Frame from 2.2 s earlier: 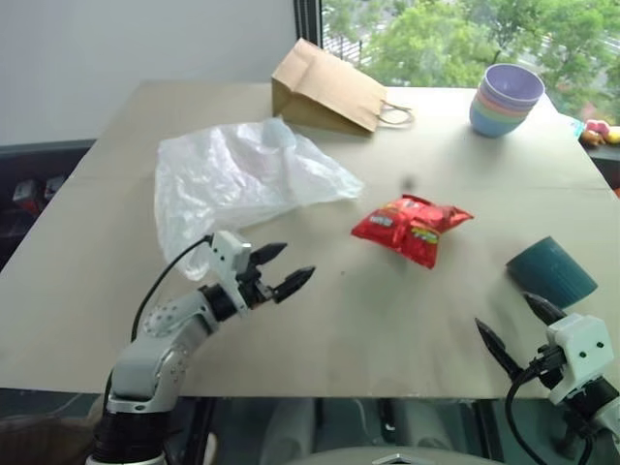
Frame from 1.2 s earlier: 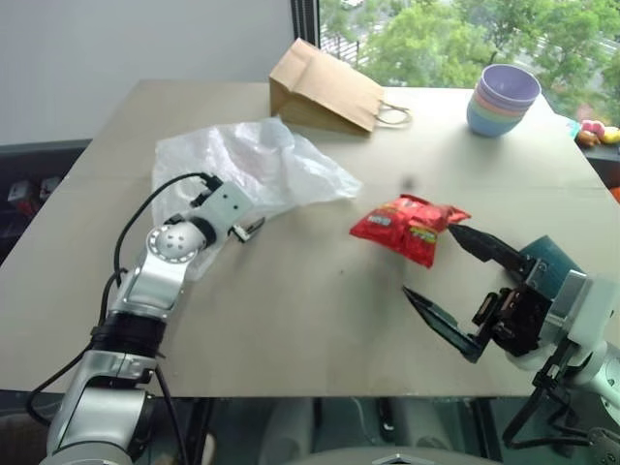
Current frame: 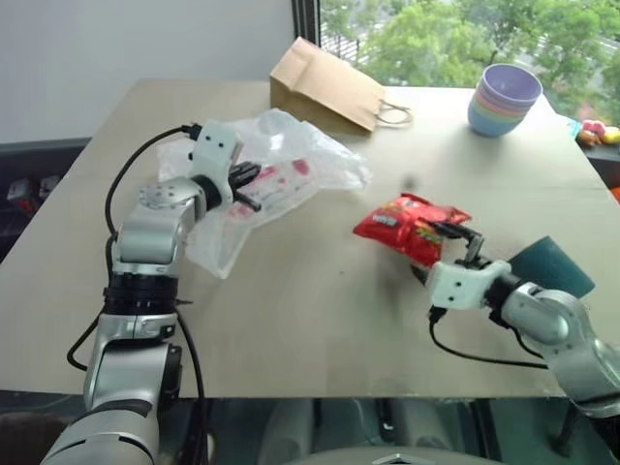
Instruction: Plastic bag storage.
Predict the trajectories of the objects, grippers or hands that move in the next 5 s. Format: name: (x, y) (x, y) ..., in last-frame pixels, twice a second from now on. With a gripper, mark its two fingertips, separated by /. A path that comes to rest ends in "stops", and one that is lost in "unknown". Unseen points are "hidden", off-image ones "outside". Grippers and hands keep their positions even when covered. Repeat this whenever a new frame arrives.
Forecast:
translucent white plastic bag: (257, 182) (270, 182) (286, 183) (284, 190) (283, 193) (289, 197) (294, 202) (298, 203) (302, 202) (307, 201) (310, 201)
red snack packet: (411, 228) (377, 209) (327, 190) (319, 178) (310, 171) (303, 188) (305, 190) (308, 190) (311, 191) stops
dark teal cup: (550, 272) (550, 272) (550, 272) (550, 272) (550, 272) (550, 272) (550, 272) (550, 272) (550, 272) (551, 274) (563, 287)
left gripper: (260, 166)/(261, 170) (273, 153)/(275, 157) (292, 140)/(294, 144) (287, 139)/(288, 143) (296, 128)/(297, 132) (295, 130)/(296, 134) (305, 143)/(306, 147) (315, 149)/(317, 153) (325, 152)/(327, 156) (334, 155)/(336, 159) (335, 158)/(336, 162)
right gripper: (411, 265)/(429, 224) (386, 230)/(392, 208) (350, 197)/(351, 192) (340, 187)/(341, 182) (317, 186)/(319, 181) (307, 202)/(309, 197) (300, 189)/(305, 171) (370, 201)/(384, 181) (461, 223)/(485, 204) (536, 242)/(572, 220) (528, 256)/(580, 221)

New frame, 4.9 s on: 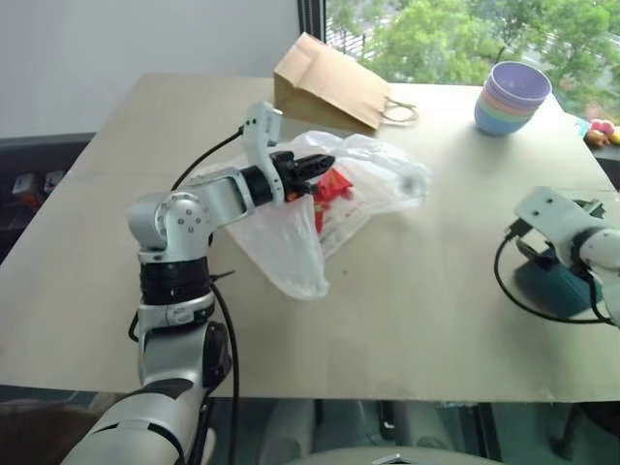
translucent white plastic bag: (310, 201) (310, 201) (310, 201) (301, 199) (291, 196) (302, 194) (304, 197) (306, 197) (307, 197) (307, 192) (307, 142)
red snack packet: (314, 192) (314, 192) (314, 192) (310, 188) (306, 184) (310, 184) (310, 184) (318, 189) (327, 196) (331, 199) (340, 161)
dark teal cup: (558, 282) (581, 308) (594, 289) (450, 222) (294, 181) (273, 184) (273, 184) (274, 181) (276, 178) stops
left gripper: (334, 157)/(335, 161) (338, 161)/(339, 165) (343, 156)/(344, 160) (335, 141)/(336, 145) (328, 125)/(329, 129) (317, 128)/(318, 132) (329, 136)/(330, 139) (330, 196)/(339, 206) (331, 270)/(351, 287) (371, 276)/(375, 280) (277, 146)/(281, 148)
right gripper: (518, 244)/(577, 205) (567, 301)/(591, 286) (577, 302)/(591, 277) (447, 224)/(459, 206) (306, 171)/(316, 159) (342, 195)/(378, 166) (387, 172)/(422, 152) (406, 163)/(418, 156) (414, 159)/(421, 155) (413, 156)/(418, 153) (443, 93)/(448, 90)

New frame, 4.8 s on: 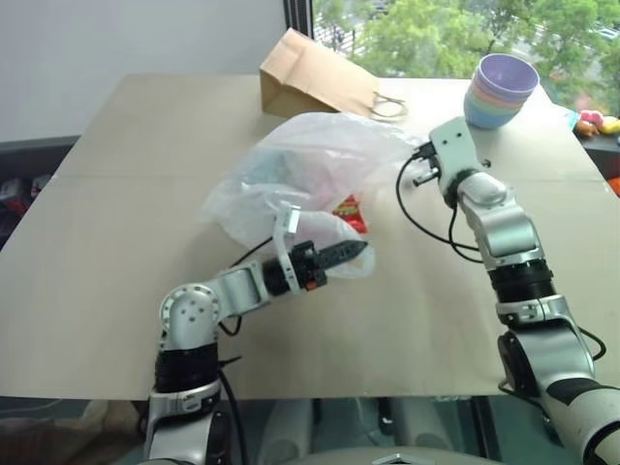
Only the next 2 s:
translucent white plastic bag: (308, 188) (305, 73) (335, 124) (365, 175) (389, 216)
red snack packet: (331, 199) (353, 105) (378, 146) (402, 187) (422, 220)
dark teal cup: (276, 176) hidden hidden hidden (370, 199)
left gripper: (365, 241)/(368, 244) (145, 2)/(151, 5) (179, 84)/(193, 90) (212, 167)/(235, 174) (236, 245)/(265, 260)
right gripper: (419, 153)/(424, 150) (478, 2)/(483, 0) (476, 110)/(495, 99) (475, 218)/(507, 197) (479, 310)/(519, 282)

